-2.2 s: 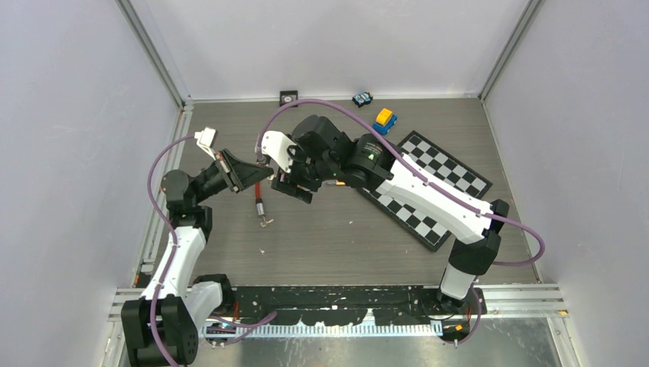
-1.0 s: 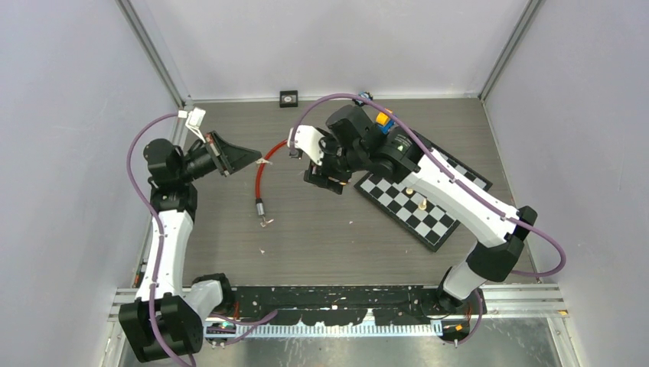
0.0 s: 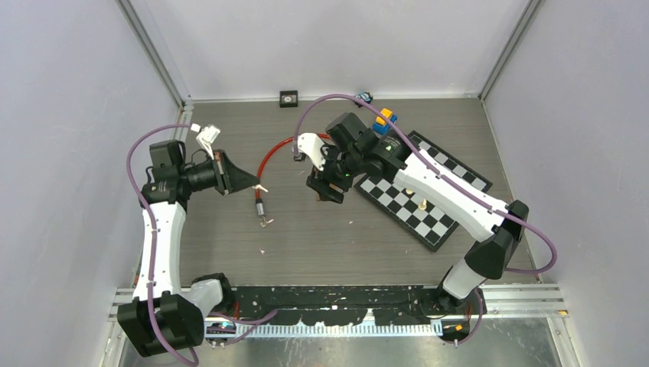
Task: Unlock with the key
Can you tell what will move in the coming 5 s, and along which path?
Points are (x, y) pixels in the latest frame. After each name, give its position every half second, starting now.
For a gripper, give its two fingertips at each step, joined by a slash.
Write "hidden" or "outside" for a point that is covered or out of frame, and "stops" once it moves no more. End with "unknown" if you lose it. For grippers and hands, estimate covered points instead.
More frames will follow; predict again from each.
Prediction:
large brass padlock: (328, 196) (326, 204) (325, 215) (326, 223) (327, 226) stops
small silver key: (261, 188) (260, 191) (258, 190) (258, 192) (260, 193) (268, 190) (275, 187) (280, 186) (281, 187) (280, 188) (284, 194)
robot's left gripper: (259, 179)/(259, 179) (259, 182)/(259, 182) (258, 183)/(259, 183) (258, 184)/(258, 184) (258, 188)/(258, 188) (258, 190)/(258, 190) (272, 179)/(273, 179) (279, 178)/(279, 178) (279, 180)/(279, 180) (280, 181)/(280, 181) (281, 184)/(282, 190)
robot's right gripper: (323, 196)/(328, 174) (319, 205)/(325, 184) (316, 217)/(322, 198) (315, 226)/(320, 208) (318, 231)/(323, 213) (324, 225)/(330, 201) (295, 198)/(297, 184) (289, 206)/(292, 198) (285, 201)/(287, 196) (283, 199)/(283, 197) (289, 202)/(289, 202)

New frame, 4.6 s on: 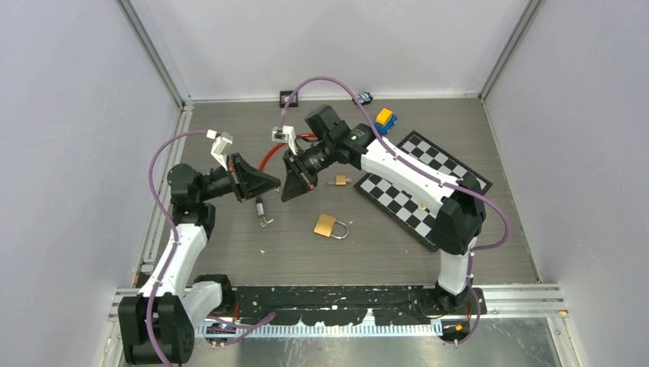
small silver key: (280, 189) (285, 195) (287, 205) (292, 206) (293, 206) (292, 205) (291, 204) (285, 207) (279, 211) stops
robot's left gripper: (280, 181)/(280, 181) (281, 185)/(282, 191) (284, 183)/(287, 198) (292, 198)/(293, 204) (292, 201)/(293, 204) (294, 204)/(294, 205) (292, 202)/(292, 203) (284, 205)/(284, 205) (277, 209)/(278, 210) stops
robot's right gripper: (283, 199)/(283, 198) (290, 202)/(290, 202) (295, 211)/(295, 211) (295, 213)/(295, 213) (298, 213)/(298, 213) (300, 214)/(300, 214) (300, 215)/(301, 209) (312, 214)/(318, 196) (322, 209)/(332, 193) (318, 233)/(329, 213) (322, 235)/(332, 214)

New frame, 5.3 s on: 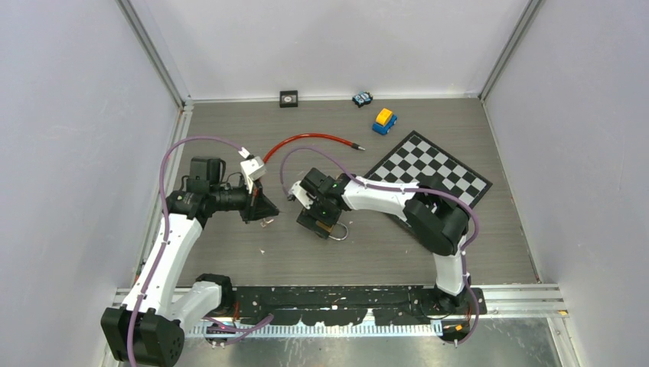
large brass padlock: (331, 227) (337, 228) (339, 187) (328, 170) (306, 177) (304, 181) stops
small silver key: (279, 213) (278, 211) (275, 188) (274, 168) (276, 172) (277, 189) (276, 186) (279, 181) stops
robot's left gripper: (278, 210)/(278, 210) (277, 208)/(277, 208) (270, 186)/(271, 187) (267, 165)/(268, 165) (270, 168)/(271, 168) (272, 188)/(272, 189) (271, 186)/(271, 186) (273, 179)/(274, 179) stops
robot's right gripper: (321, 236)/(332, 215) (328, 234)/(336, 216) (331, 192)/(337, 171) (323, 161)/(331, 138) (298, 196)/(299, 171) (299, 194)/(300, 171) stops

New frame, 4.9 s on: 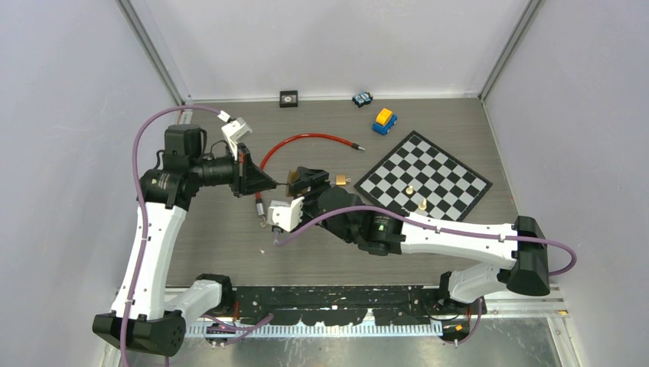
robot's left gripper: (276, 182)/(276, 183) (276, 183)/(276, 183) (277, 183)/(277, 184) (277, 183)/(278, 183) (279, 183)/(279, 183) (280, 184)/(281, 185) (280, 185)/(280, 186) (279, 185)/(280, 186) (281, 182)/(282, 182) (289, 182)/(289, 182) (290, 182)/(290, 183)

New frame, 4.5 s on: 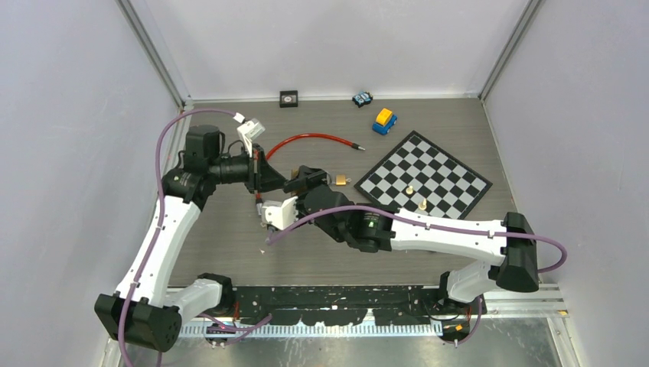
robot's left gripper: (289, 182)/(290, 182) (290, 183)/(291, 183) (295, 188)/(295, 189) (297, 195)/(297, 196) (296, 191)/(296, 198) (286, 175)/(292, 190) (284, 169)/(289, 179) (293, 176)/(296, 181) (300, 186)/(302, 191) (302, 190)/(302, 191) (294, 176)/(295, 177)
robot's right gripper: (299, 191)/(299, 168) (300, 193)/(301, 169) (303, 202)/(307, 177) (304, 211)/(311, 186) (303, 210)/(310, 185) (299, 202)/(305, 177) (295, 200)/(302, 174) (295, 200)/(302, 174) (292, 198)/(298, 172) (293, 198)/(299, 173) (290, 190)/(296, 163)

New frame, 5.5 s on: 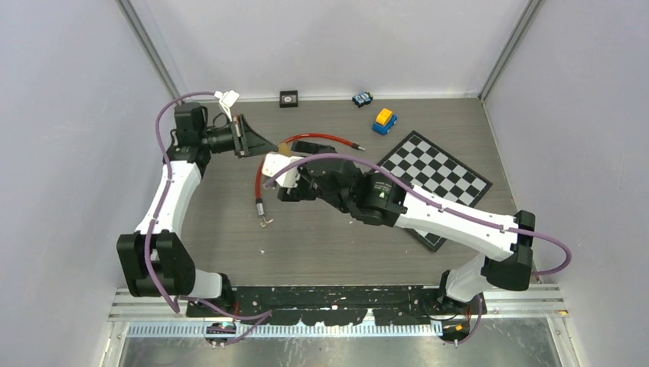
large brass padlock: (288, 157) (286, 166) (296, 171) (301, 169) (303, 169) (304, 169) (303, 171) (308, 180) (318, 193) (328, 205) (328, 205)
robot's left gripper: (276, 147)/(278, 147) (280, 155)/(281, 153) (291, 158)/(292, 155) (296, 156)/(297, 153) (298, 156)/(299, 153) (299, 156)/(300, 153) (298, 160)/(300, 157) (297, 165)/(299, 161) (299, 162)/(300, 159) (297, 171)/(300, 168) (318, 195)/(333, 207)
robot's right gripper: (296, 175)/(305, 145) (338, 117)/(360, 96) (324, 174)/(336, 161) (312, 179)/(325, 173) (304, 182)/(314, 179) (304, 186)/(310, 184) (313, 188)/(315, 187) (319, 186)/(322, 181) (321, 183)/(326, 174) (334, 182)/(344, 172) (355, 186)/(367, 178)

